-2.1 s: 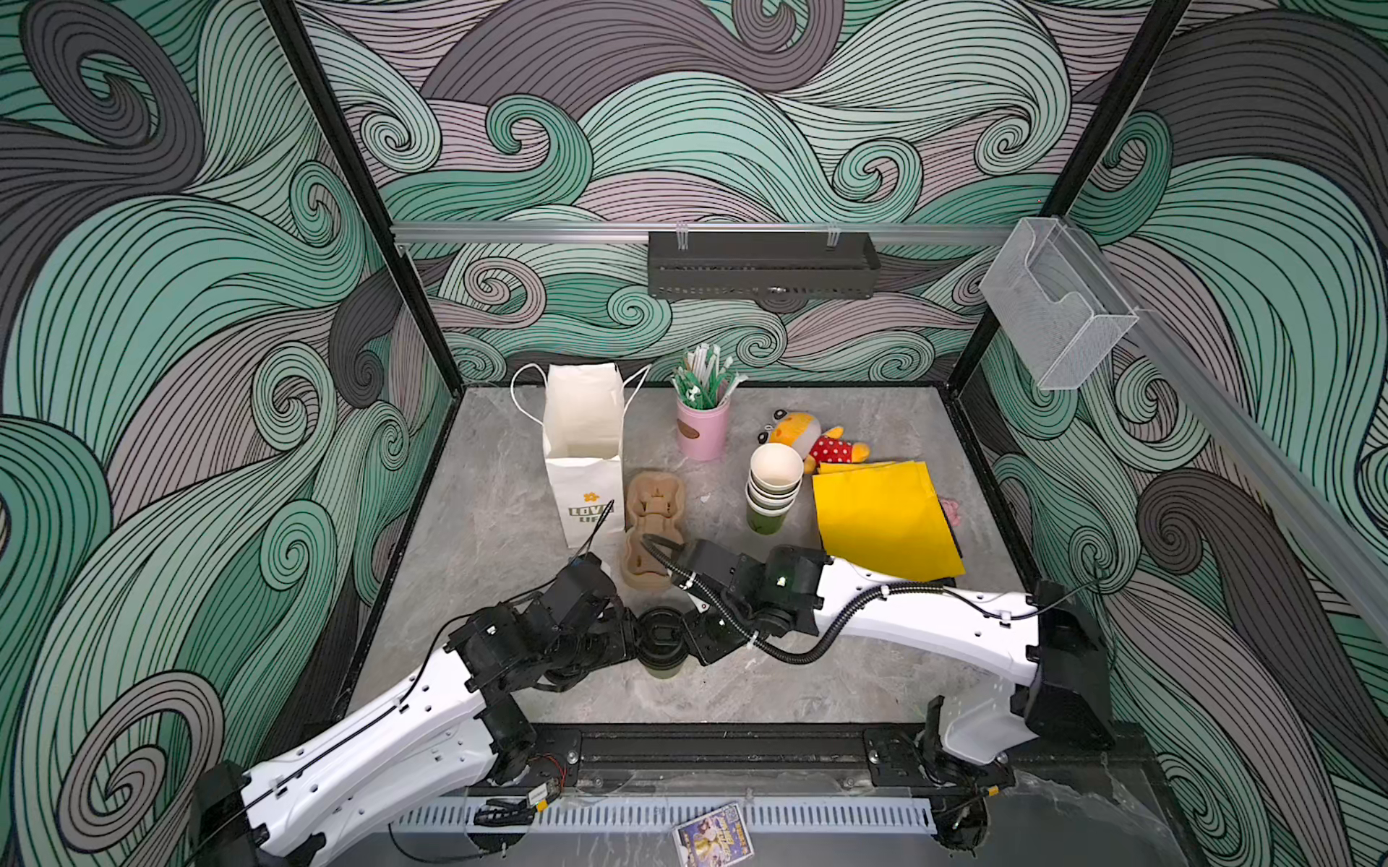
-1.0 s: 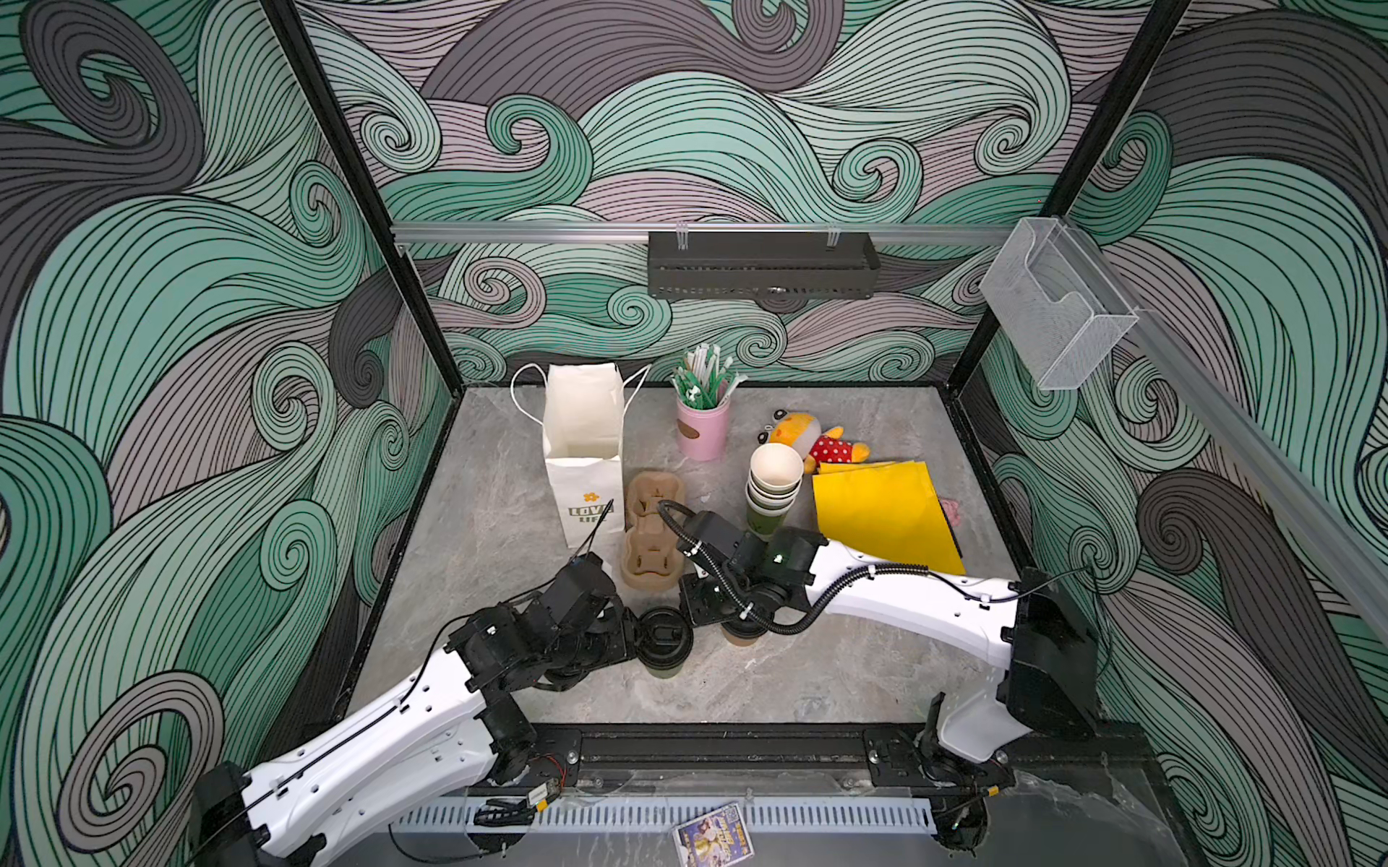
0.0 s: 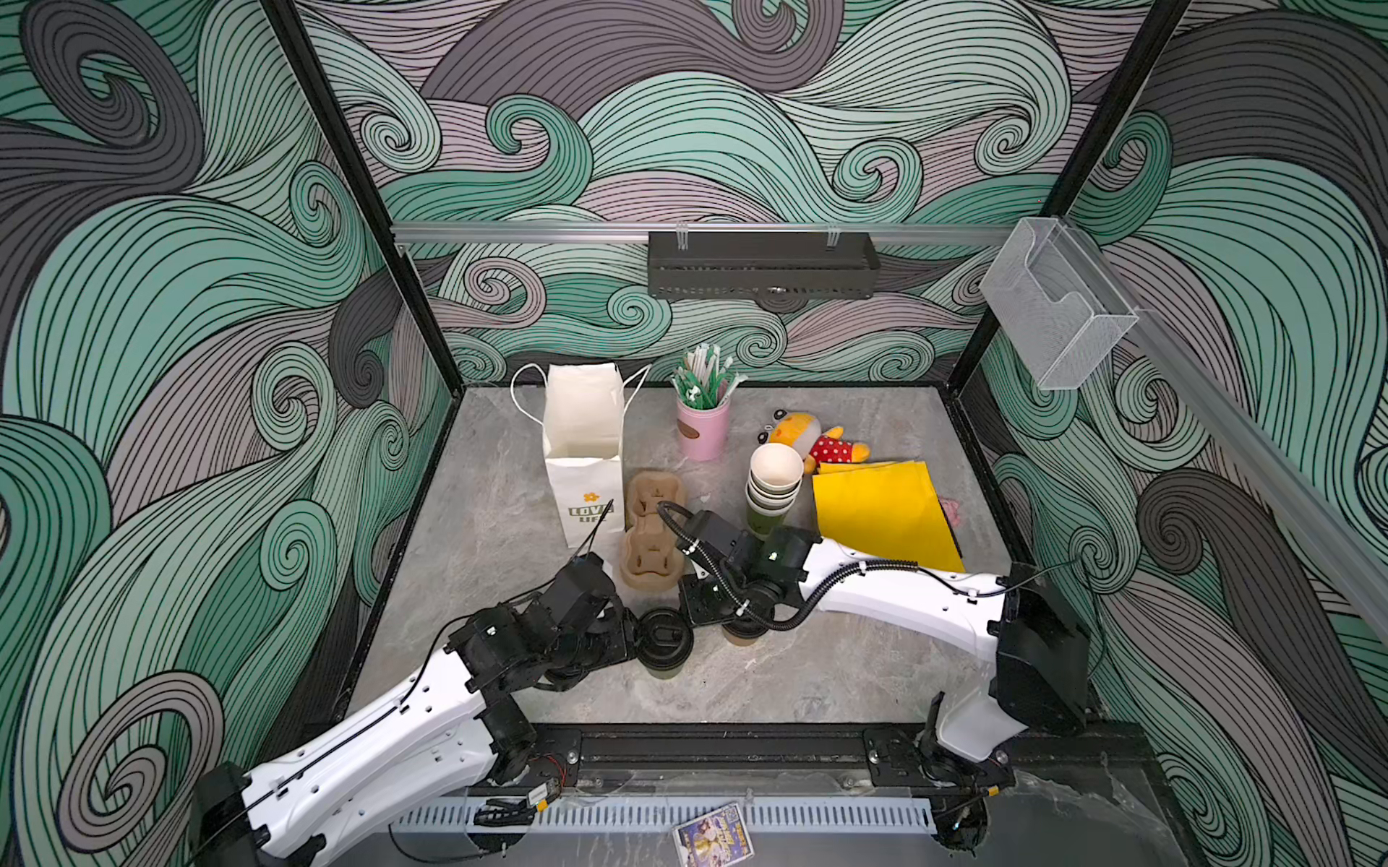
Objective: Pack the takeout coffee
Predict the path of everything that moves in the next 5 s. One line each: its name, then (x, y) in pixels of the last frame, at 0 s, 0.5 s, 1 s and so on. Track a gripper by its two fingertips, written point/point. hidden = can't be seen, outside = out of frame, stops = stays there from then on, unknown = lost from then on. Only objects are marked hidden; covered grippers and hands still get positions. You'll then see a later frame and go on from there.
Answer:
robot's right gripper: (681, 617)/(689, 616) (684, 619)/(693, 617) (671, 623)/(698, 613) (669, 642)/(699, 631) stops

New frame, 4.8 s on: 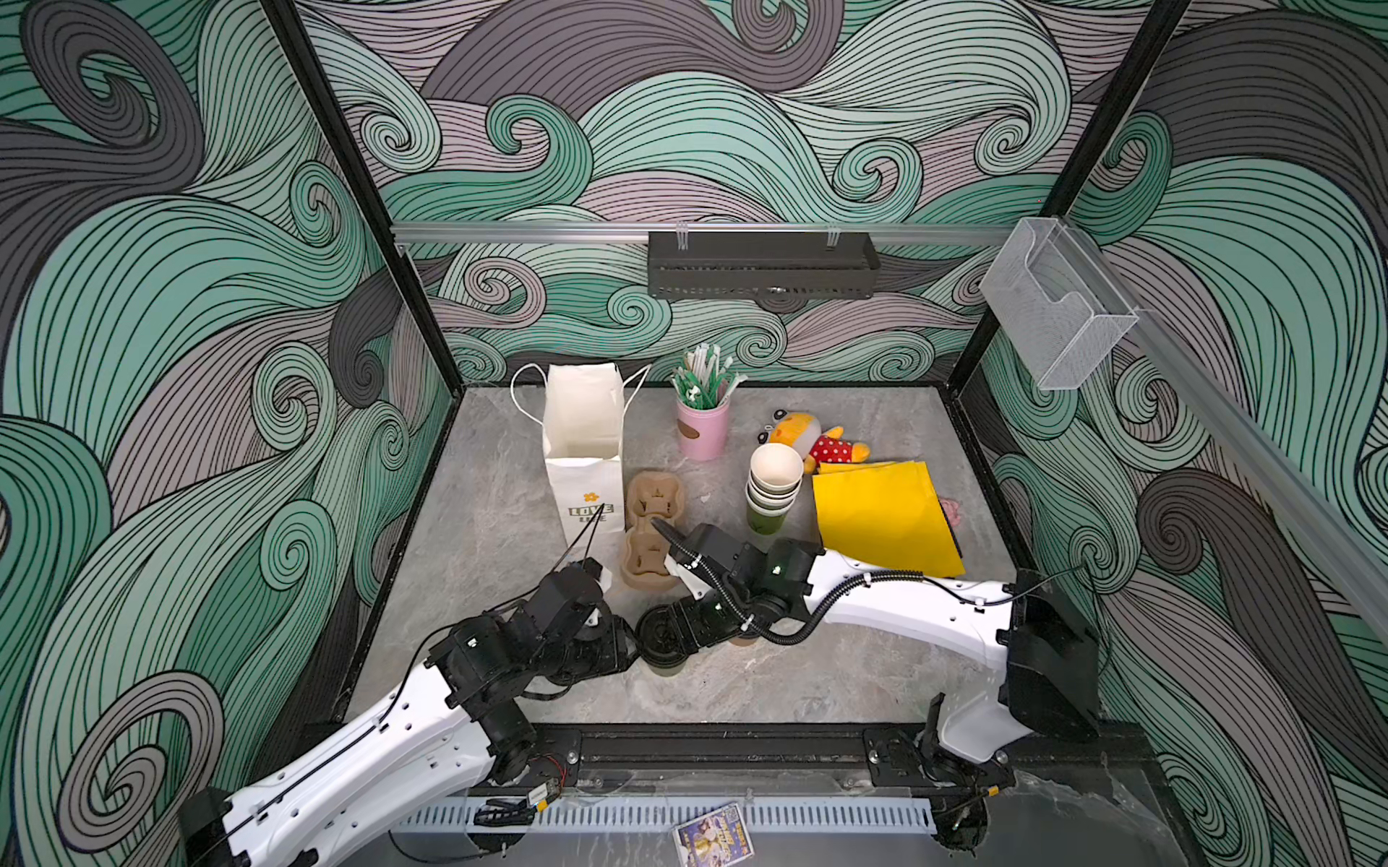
robot's left gripper: (631, 643)/(646, 639) (625, 639)/(643, 635) (604, 588)/(629, 584) (651, 513)/(681, 516) (669, 501)/(689, 505) (655, 508)/(671, 510) (647, 516)/(666, 517) (643, 516)/(664, 515) (647, 514)/(661, 514) (650, 513)/(663, 512) (664, 497)/(677, 497)
robot's right gripper: (665, 646)/(694, 635) (664, 644)/(701, 630) (691, 603)/(726, 583) (791, 574)/(829, 570) (802, 579)/(840, 576) stops

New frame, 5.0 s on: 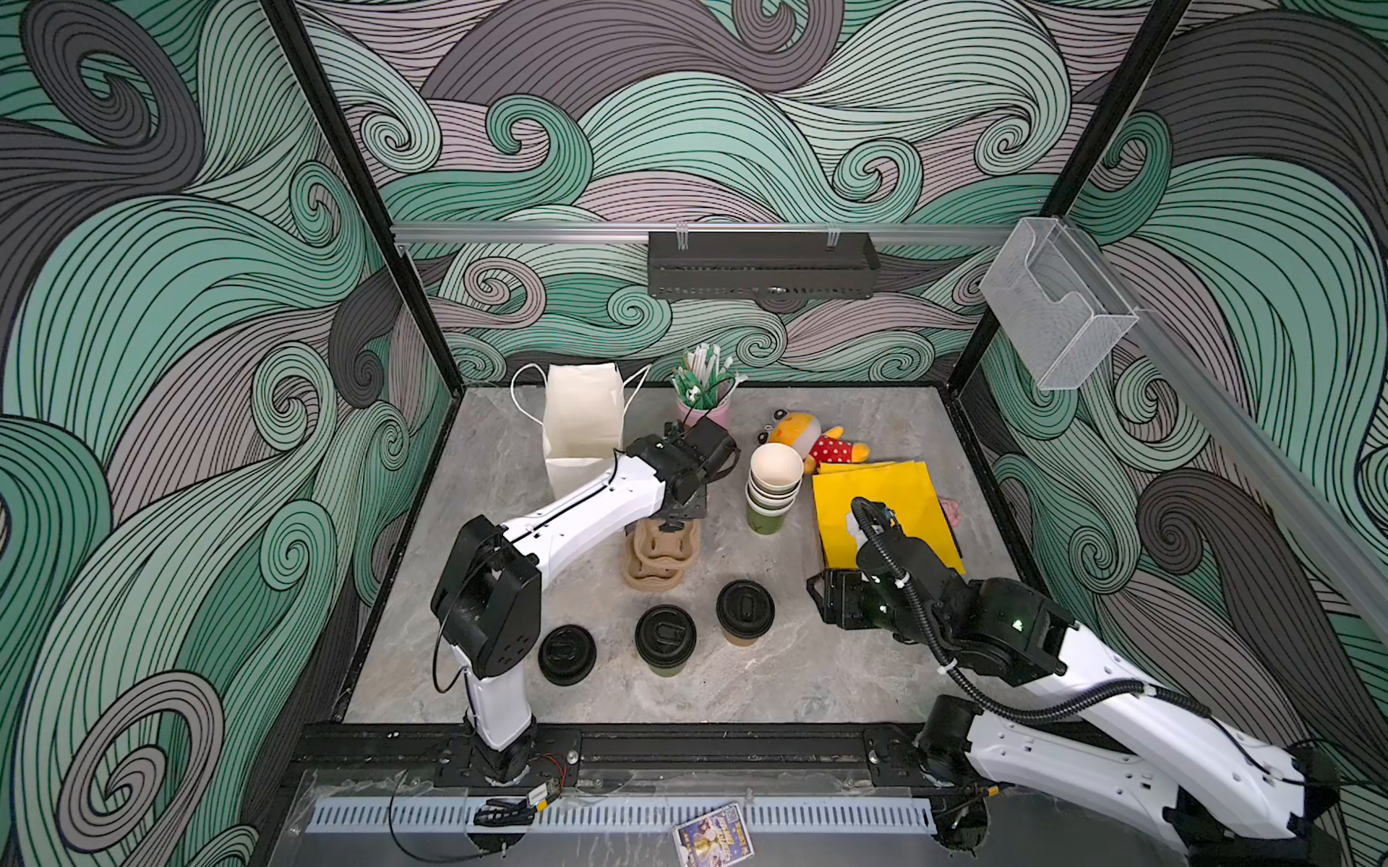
white paper bag: (583, 453) (583, 453) (583, 453) (583, 453) (583, 453) (583, 453) (582, 454) (574, 469) (564, 495) stops
brown pulp cup carrier: (668, 512) (692, 492) (651, 436) (593, 402) (572, 389) (573, 389) (570, 389) (564, 398) (557, 419) (557, 441) (558, 456)
robot's left gripper: (664, 497)/(677, 497) (688, 474)/(703, 475) (634, 424)/(652, 425) (559, 380)/(577, 376) (552, 378)/(567, 372) (555, 382)/(570, 377) (556, 370)/(570, 365) (548, 394)/(563, 390) (536, 408)/(552, 404) (546, 432)/(561, 428) (549, 444)/(565, 443)
robot's right gripper: (808, 585)/(846, 584) (812, 577)/(850, 577) (771, 544)/(810, 540) (729, 464)/(765, 464) (648, 397)/(681, 403) (622, 381)/(649, 389) (632, 396)/(633, 396) (605, 432)/(605, 432) (589, 446)/(590, 447) (600, 462)/(611, 464) (610, 450)/(618, 451)

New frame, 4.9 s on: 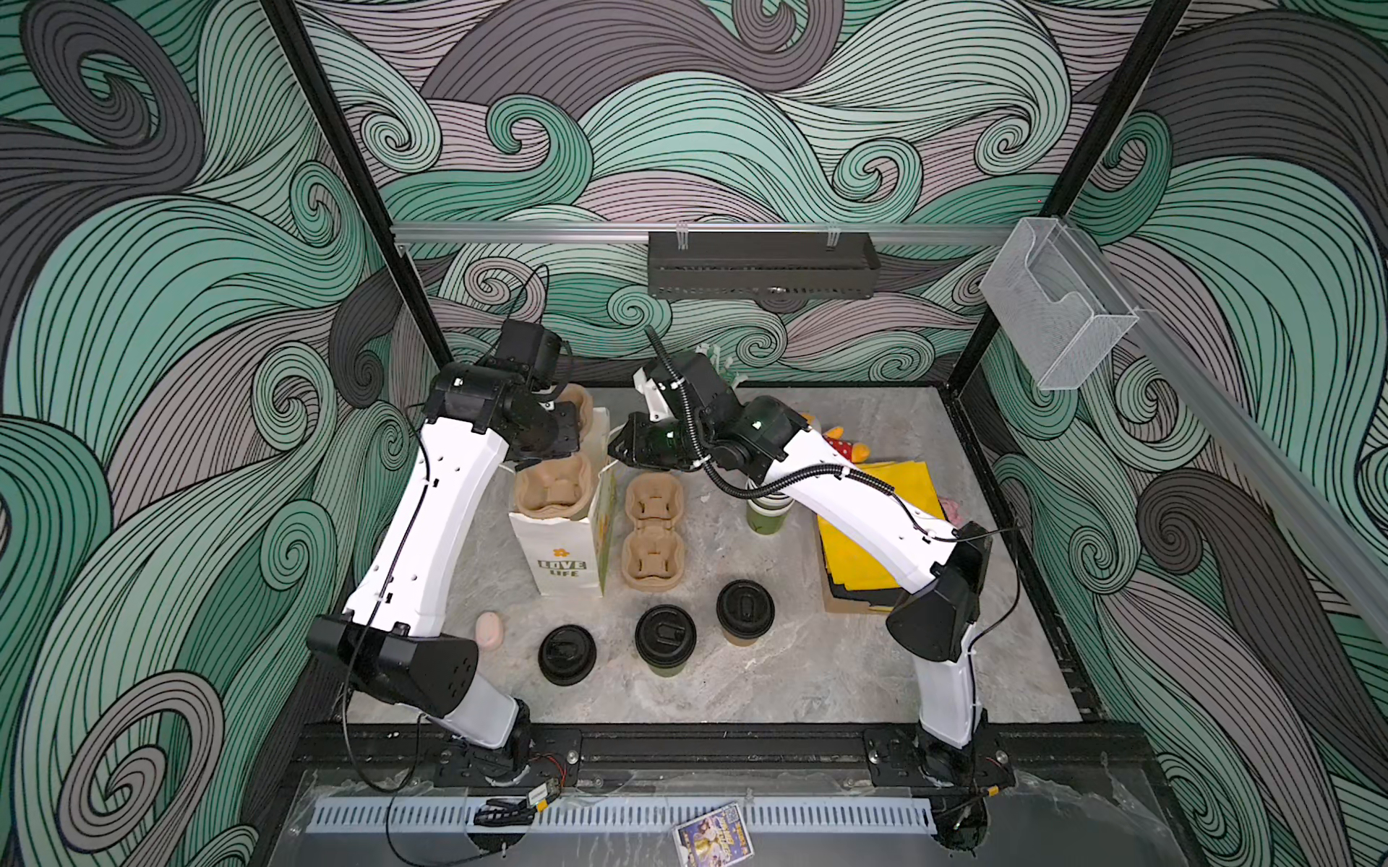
robot's right gripper: (609, 450)/(618, 452) (611, 449)/(616, 450) (611, 446)/(615, 446) (609, 447)/(612, 448) (609, 446)/(612, 447) (608, 444)/(611, 444) (608, 444)/(611, 444) (607, 441)/(611, 441) (606, 438)/(610, 439) (599, 440)/(618, 444) (659, 401)/(686, 402)

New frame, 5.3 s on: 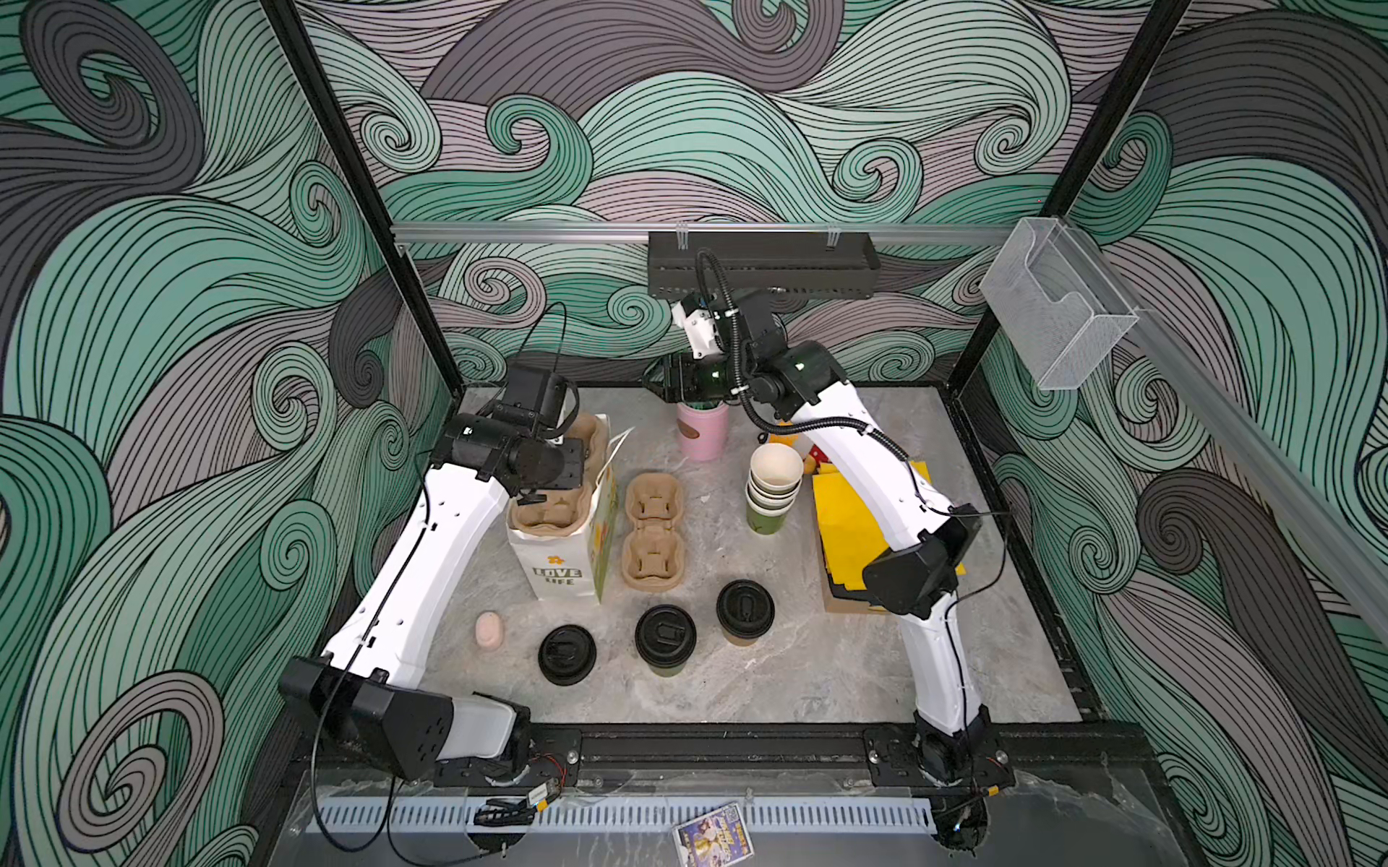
robot's right gripper: (644, 382)/(671, 381) (612, 421)/(639, 422) (603, 422)/(630, 424) (605, 422)/(632, 425) (600, 429)/(627, 431) (595, 421)/(622, 423) (591, 412)/(619, 415) (596, 350)/(626, 353) (623, 364)/(655, 366) (663, 412)/(697, 412) (689, 415)/(723, 416)

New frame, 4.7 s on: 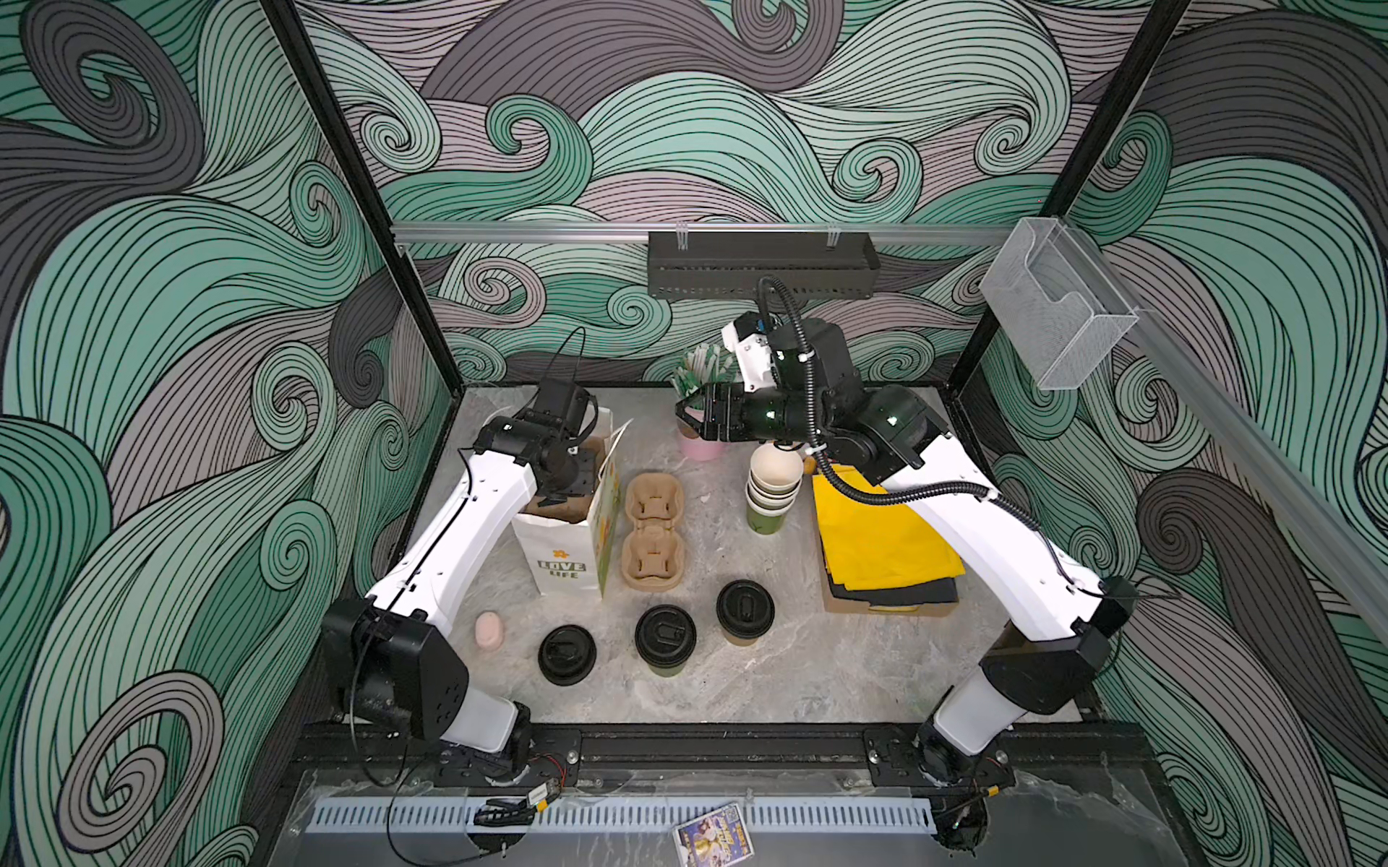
brown pulp cup carrier: (566, 490) hidden hidden hidden hidden hidden (573, 522) stops
robot's left gripper: (561, 475)/(575, 475) (564, 490)/(577, 489) (569, 499)/(582, 498) (572, 507)/(584, 505) (565, 510)/(584, 507) (557, 500)/(585, 496) (555, 481)/(583, 476) (554, 438)/(588, 431) (463, 390)/(524, 368) (465, 513)/(532, 486) (492, 497)/(536, 476)
robot's right gripper: (678, 409)/(712, 409) (691, 420)/(726, 421) (696, 418)/(731, 419) (700, 423)/(734, 425) (703, 425)/(738, 427) (710, 425)/(745, 427) (710, 425)/(745, 428) (710, 429)/(745, 431) (651, 461)/(690, 452) (591, 510)/(630, 500) (596, 471)/(612, 470)

